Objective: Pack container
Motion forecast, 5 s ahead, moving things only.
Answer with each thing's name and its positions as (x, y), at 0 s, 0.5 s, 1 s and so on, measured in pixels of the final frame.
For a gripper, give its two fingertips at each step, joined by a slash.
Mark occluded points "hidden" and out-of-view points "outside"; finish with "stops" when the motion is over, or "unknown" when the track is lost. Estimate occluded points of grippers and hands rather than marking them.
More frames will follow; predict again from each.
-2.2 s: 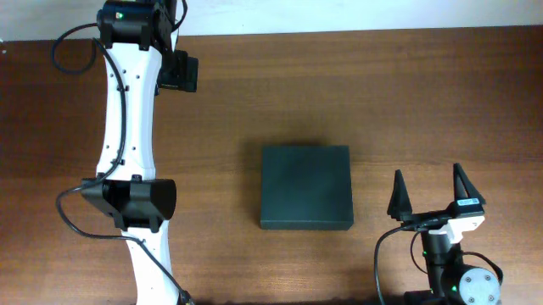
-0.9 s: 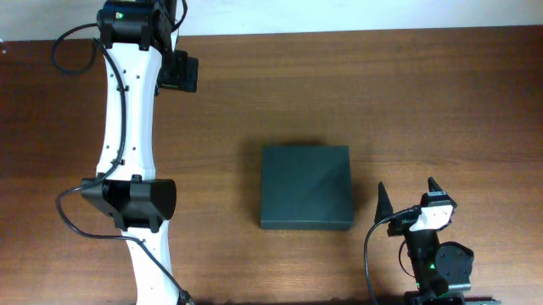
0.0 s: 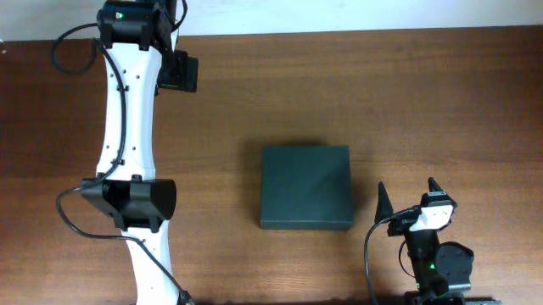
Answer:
robot's left gripper: (140, 81)/(186, 86) (140, 81)/(186, 86) (142, 77)/(189, 82) (215, 13)/(262, 24) outside outside outside (116, 61)/(176, 67) (122, 126)/(180, 132) (124, 159)/(180, 163) (127, 174)/(182, 176)

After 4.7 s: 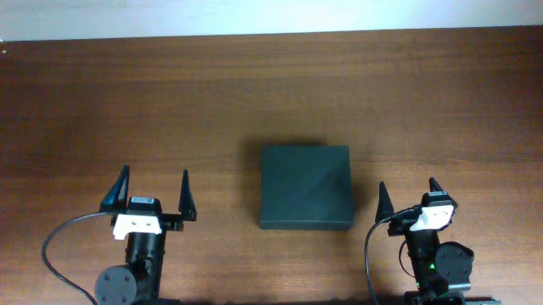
robot's left gripper: (128, 167)/(183, 170) (120, 177)/(175, 176) (114, 180)/(168, 176) (130, 186)/(179, 183) (136, 192)/(183, 188) stops

